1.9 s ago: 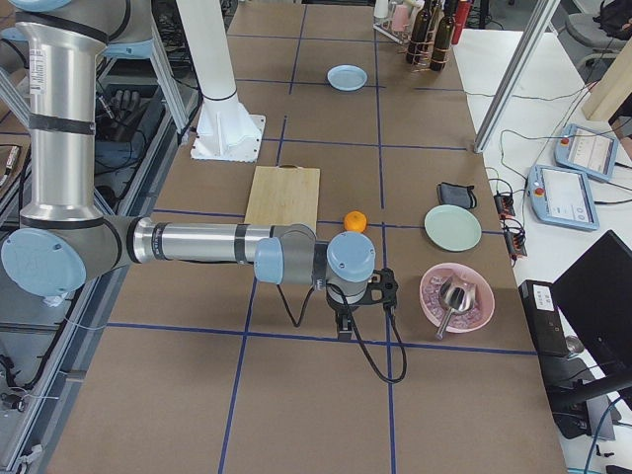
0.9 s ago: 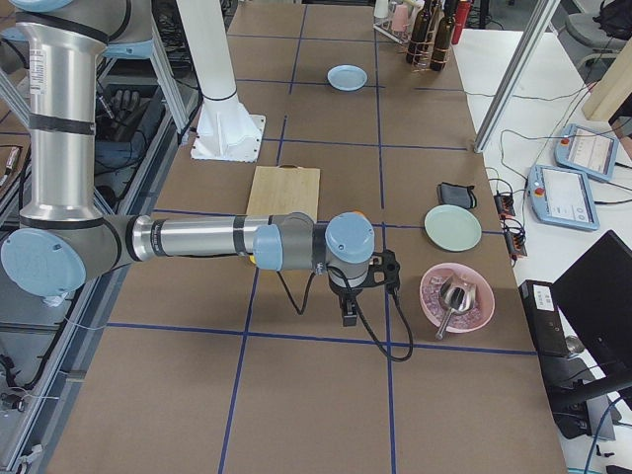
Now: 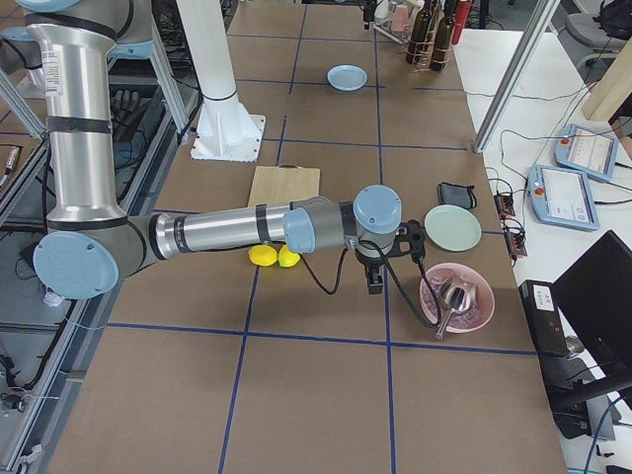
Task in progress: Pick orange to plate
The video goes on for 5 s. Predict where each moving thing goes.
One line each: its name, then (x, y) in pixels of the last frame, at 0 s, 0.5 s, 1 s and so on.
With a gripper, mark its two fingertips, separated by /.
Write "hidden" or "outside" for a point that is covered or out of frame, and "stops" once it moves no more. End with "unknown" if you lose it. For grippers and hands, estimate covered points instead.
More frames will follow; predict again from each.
light blue plate: (347, 78) (347, 78) (347, 78) (347, 78) (347, 78) (347, 77) (353, 69) (357, 100) (359, 127) (355, 133) (352, 140)
robot's left gripper: (370, 24)/(366, 32) (359, 40)/(359, 47) (350, 53)/(350, 60) (347, 60)/(346, 69) (346, 64)/(345, 71) (345, 66)/(345, 67) (351, 56)/(351, 57) (366, 77)/(366, 77) (350, 115)/(350, 115) (343, 123)/(344, 125) (349, 108)/(353, 114)
robot's right gripper: (370, 249)/(374, 283) (372, 245)/(376, 279) (374, 242)/(377, 275) (375, 240)/(378, 274) (375, 240)/(378, 273) (375, 240)/(378, 273) (375, 238)/(378, 271) (373, 235)/(376, 267) (373, 236)/(376, 268) (372, 230)/(374, 260) (368, 217)/(369, 245)

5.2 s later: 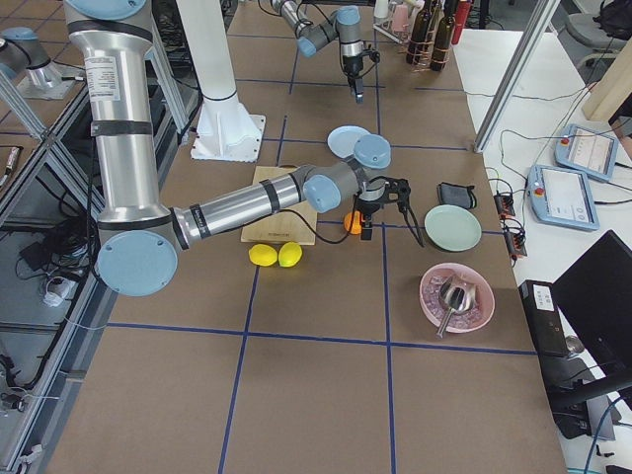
orange: (355, 222) (355, 222) (355, 222) (355, 222) (355, 222) (356, 220) (358, 198) (360, 176) (354, 155) (353, 149) (353, 145)
robot's left gripper: (353, 99)/(357, 106) (366, 71)/(368, 80) (372, 54)/(373, 64) (373, 51)/(375, 62) (373, 51)/(375, 61) (376, 47)/(377, 58) (381, 37)/(379, 48) (386, 10)/(380, 22) outside/(368, 1) outside outside
robot's right gripper: (366, 212)/(366, 239) (355, 205)/(355, 229) (355, 203)/(357, 224) (356, 206)/(358, 227) (355, 212)/(357, 233) (354, 214)/(356, 233) (354, 202)/(356, 219) (358, 164)/(360, 180) (350, 140)/(351, 154) (350, 133)/(351, 145) (350, 134)/(351, 146)

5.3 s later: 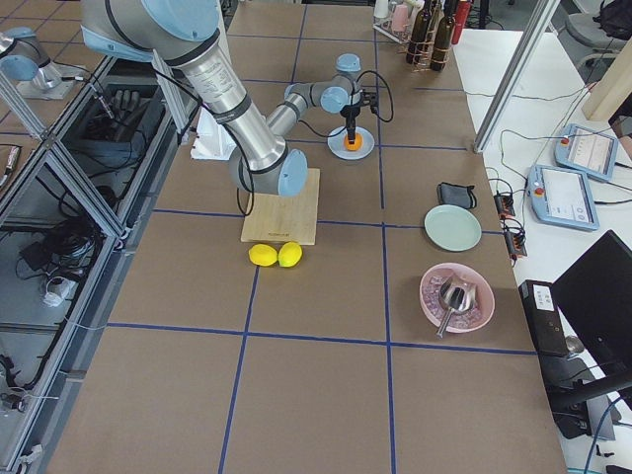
robot's right gripper: (350, 128)/(352, 143) (359, 120)/(360, 136) (368, 136)/(372, 155) (380, 167)/(387, 189) (384, 216)/(394, 243) (376, 275)/(386, 309) (357, 296)/(363, 332) (352, 302)/(356, 338) (355, 310)/(358, 347) stops

